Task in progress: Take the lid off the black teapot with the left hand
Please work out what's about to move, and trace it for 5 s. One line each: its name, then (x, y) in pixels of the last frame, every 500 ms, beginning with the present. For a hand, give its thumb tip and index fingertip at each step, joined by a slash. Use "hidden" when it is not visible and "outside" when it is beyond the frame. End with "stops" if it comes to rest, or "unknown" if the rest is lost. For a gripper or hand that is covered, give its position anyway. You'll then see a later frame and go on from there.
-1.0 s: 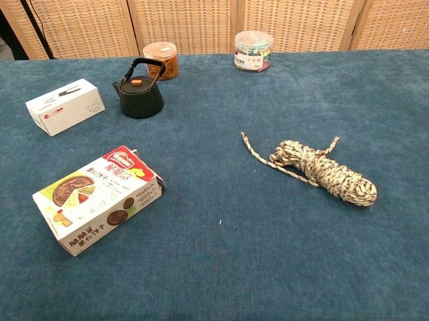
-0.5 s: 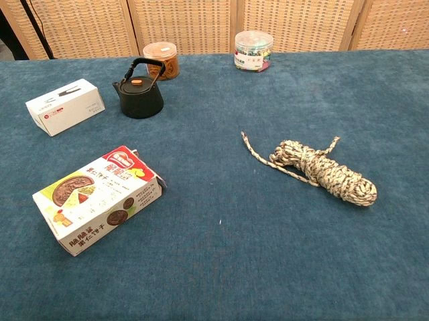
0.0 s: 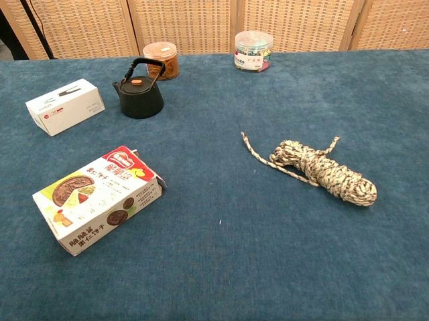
black teapot lid with orange knob: (137, 85) (137, 85) (137, 85) (137, 85) (137, 85) (137, 85) (137, 85) (137, 84) (137, 78) (135, 76) (95, 112)
left robot hand: outside outside (49, 49)/(69, 19) (99, 62)/(108, 51) (123, 74)/(129, 65) (128, 82)/(133, 74) (133, 87)/(138, 78) (134, 86)/(139, 77) (133, 79)/(138, 70) (130, 77)/(136, 68) (89, 113)/(96, 103)

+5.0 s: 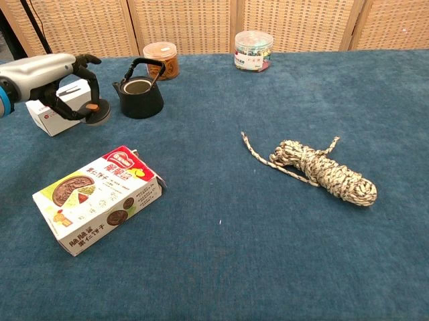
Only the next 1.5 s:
black teapot lid with orange knob: (95, 112) (96, 129) (99, 140) (99, 140)
left robot hand: (89, 113)/(96, 103) (90, 127)/(98, 113) (86, 122)/(102, 87) outside

